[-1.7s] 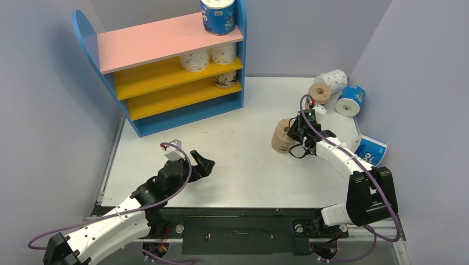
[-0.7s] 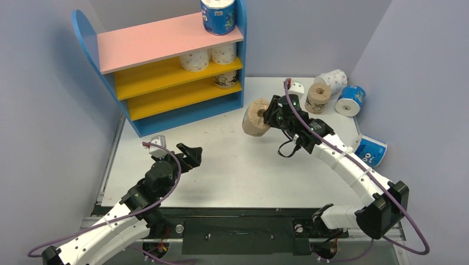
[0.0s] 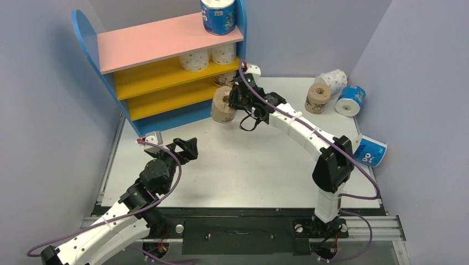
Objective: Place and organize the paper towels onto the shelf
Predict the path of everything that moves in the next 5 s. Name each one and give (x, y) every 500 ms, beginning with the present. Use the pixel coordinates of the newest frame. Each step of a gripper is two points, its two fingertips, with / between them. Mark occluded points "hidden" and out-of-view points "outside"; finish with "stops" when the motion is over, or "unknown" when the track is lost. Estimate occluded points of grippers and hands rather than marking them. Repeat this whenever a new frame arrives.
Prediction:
brown paper towel roll: (224, 105) (217, 99) (214, 98) (214, 98) (215, 99) (215, 97) (213, 95) (212, 97) stops
robot's left gripper: (177, 142)/(195, 138) (169, 140)/(188, 134) (166, 135)/(186, 129) (163, 134)/(183, 127) (161, 134)/(180, 126) (173, 131)/(193, 127) (174, 128)/(195, 124) (174, 126)/(194, 121) (174, 120)/(193, 115) (181, 116)/(199, 111) (188, 107)/(206, 102)
robot's right gripper: (229, 100)/(233, 101) (221, 96)/(225, 96) (219, 93)/(223, 94) (218, 93)/(222, 94) (219, 95)/(223, 96) (220, 95)/(224, 96) (218, 88)/(223, 89) (217, 92)/(221, 93) (215, 89)/(220, 90) stops

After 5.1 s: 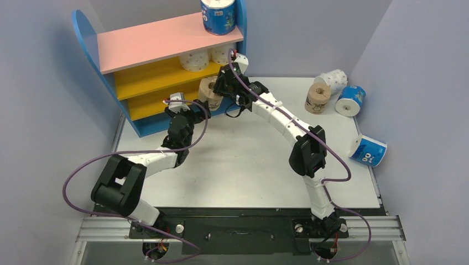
robot's left gripper: (188, 105)/(207, 101) (185, 105)/(203, 100) (180, 104)/(198, 97) (181, 102)/(198, 94) (180, 101)/(197, 93) (181, 101)/(198, 94) (181, 100)/(198, 93) (182, 99)/(199, 91) (179, 97)/(196, 89) (179, 100)/(195, 92) (194, 102)/(211, 98)
robot's right gripper: (213, 87)/(219, 89) (208, 84)/(216, 87) (201, 84)/(210, 88) (200, 85)/(209, 91) (202, 81)/(212, 87) (222, 91)/(231, 96) (247, 132)/(257, 133) (254, 152)/(264, 152) (257, 153)/(267, 154) stops

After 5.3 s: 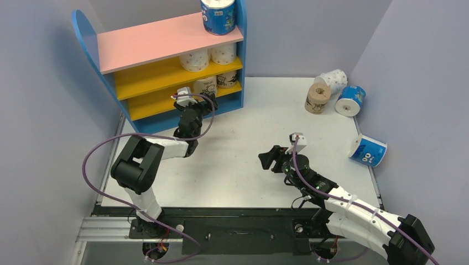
robot's left gripper: (196, 99)/(213, 93) (194, 96)/(210, 89) (190, 95)/(207, 88) (193, 93)/(209, 88) (194, 90)/(210, 85) (194, 89)/(211, 84) (191, 93)/(207, 87) (184, 99)/(200, 92) (189, 118)/(207, 114) (191, 153)/(209, 150) (198, 166)/(215, 162)
robot's right gripper: (259, 155)/(269, 156) (261, 157)/(271, 157) (261, 158)/(271, 158) (261, 157)/(272, 158) (262, 158)/(273, 158) (263, 157)/(273, 158) (263, 157)/(273, 158) (263, 157)/(273, 157) (266, 155)/(277, 156) (281, 137)/(292, 142) (317, 115)/(325, 126)

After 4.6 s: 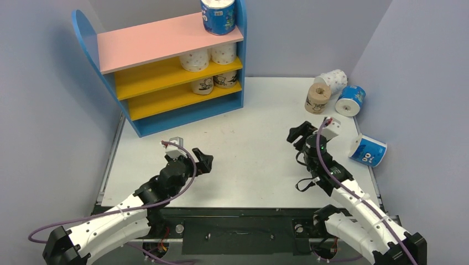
brown paper towel roll: (317, 98) (317, 98) (317, 98) (317, 98) (317, 98) (317, 98) (316, 98) (313, 101) (294, 111) (258, 139) (246, 156)
robot's left gripper: (195, 159)/(212, 156) (198, 166)/(215, 162) (192, 166)/(210, 160) (192, 166)/(209, 161) (193, 166)/(211, 161) (194, 166)/(211, 161) (194, 166)/(212, 161) (195, 166)/(211, 161) (193, 168)/(209, 163) (187, 167)/(203, 161) (183, 165)/(199, 158)
robot's right gripper: (292, 129)/(302, 136) (322, 105)/(329, 116) (332, 90)/(339, 104) (325, 91)/(332, 101) (323, 90)/(330, 101) (319, 91)/(326, 101) (319, 93)/(323, 98) (319, 98)/(321, 102) (299, 109)/(303, 112) (261, 139)/(266, 139) (248, 151)/(253, 151)

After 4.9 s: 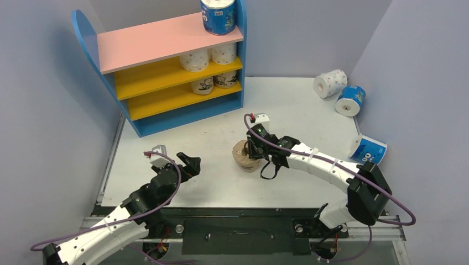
brown paper towel roll: (246, 156) (246, 156) (246, 156) (246, 156) (246, 156) (246, 156) (246, 156) (245, 155) (226, 142) (195, 125) (180, 116)
robot's left gripper: (183, 165)/(200, 159) (180, 165)/(197, 158) (189, 161)/(204, 155) (211, 157)/(228, 154) (227, 155)/(242, 154) (231, 153)/(246, 152) (233, 152)/(244, 151) (236, 152)/(241, 151) (222, 143)/(226, 142) (178, 129)/(183, 126) (169, 121)/(173, 116)
robot's right gripper: (249, 151)/(254, 151) (244, 150)/(257, 148) (258, 139)/(274, 143) (265, 142)/(279, 147) (265, 145)/(279, 149) (268, 147)/(282, 151) (274, 146)/(289, 150) (277, 148)/(292, 153) (274, 144)/(288, 147) (254, 132)/(268, 134) (252, 129)/(264, 132)

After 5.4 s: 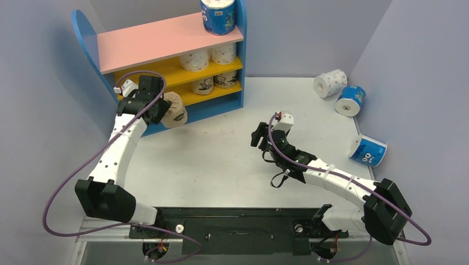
brown paper towel roll: (172, 110) (174, 106) (176, 103) (178, 101) (179, 99) (181, 98) stops
robot's left gripper: (162, 115)/(165, 109) (163, 111)/(167, 105) (165, 108)/(168, 102) (166, 104)/(169, 98) (166, 102)/(169, 96) (168, 99)/(171, 93) (168, 98)/(172, 92) stops
robot's right gripper: (253, 133)/(265, 136) (255, 135)/(268, 137) (256, 136)/(269, 139) (258, 138)/(270, 140) (257, 139)/(270, 142) (253, 140)/(264, 141) (244, 142)/(256, 142) (219, 130)/(233, 127) (193, 115)/(206, 110) (183, 106)/(194, 102) (180, 103)/(192, 100)

